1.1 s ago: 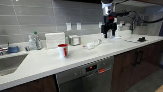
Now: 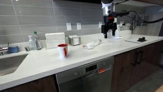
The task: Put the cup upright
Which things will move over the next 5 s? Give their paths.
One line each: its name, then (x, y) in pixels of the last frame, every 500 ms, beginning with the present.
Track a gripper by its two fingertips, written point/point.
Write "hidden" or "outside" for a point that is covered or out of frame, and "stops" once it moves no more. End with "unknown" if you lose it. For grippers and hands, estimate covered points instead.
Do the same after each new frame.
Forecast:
patterned paper cup: (98, 42) (98, 42) (98, 42) (98, 42) (98, 42) (98, 42) (98, 42) (98, 42) (98, 41) (100, 38) (103, 37)
gripper: (113, 36)/(106, 38) (112, 31)/(106, 35) (106, 29)/(101, 35) (103, 32)/(99, 38) (102, 34)/(98, 40) (100, 34)/(97, 39) (99, 36)/(96, 41) (98, 37)/(96, 41) (98, 37)/(97, 38) (100, 34)/(100, 34) (104, 33)/(104, 33)

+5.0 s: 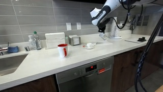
patterned paper cup: (103, 37) (102, 36) (98, 36) (95, 35) (89, 36) (82, 39) (80, 43) (80, 44) stops
gripper: (104, 33)/(104, 33) (104, 33)/(104, 33) (101, 33)/(101, 33) (99, 33)/(99, 33) (91, 31)/(90, 31) (83, 35)/(83, 35) (82, 40)/(82, 40) (82, 40)/(81, 40) (85, 36)/(81, 37) (92, 35)/(88, 35) (101, 31)/(96, 31)

